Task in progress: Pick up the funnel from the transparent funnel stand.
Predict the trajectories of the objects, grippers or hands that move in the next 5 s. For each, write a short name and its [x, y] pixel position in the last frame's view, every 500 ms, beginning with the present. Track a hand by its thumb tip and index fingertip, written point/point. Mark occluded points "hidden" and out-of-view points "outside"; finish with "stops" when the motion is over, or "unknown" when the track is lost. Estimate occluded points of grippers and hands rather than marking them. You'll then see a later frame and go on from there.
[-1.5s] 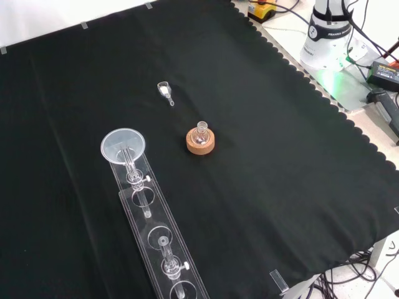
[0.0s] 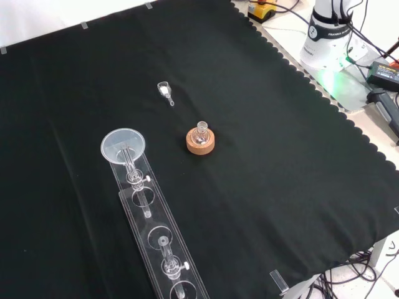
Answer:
translucent plastic funnel: [124, 149] [124, 149] [124, 149] [124, 149] [124, 149] [124, 149] [124, 149] [129, 148] [134, 127] [138, 93] hidden
five-fingered robot hand: outside [202, 46]/[129, 22] [182, 87]/[105, 68] [166, 140]/[93, 132] [157, 158]/[89, 154] [150, 163]/[83, 160] [149, 166]/[87, 163] [151, 170]/[97, 159] [152, 150]/[104, 130] [152, 114]/[108, 86] outside

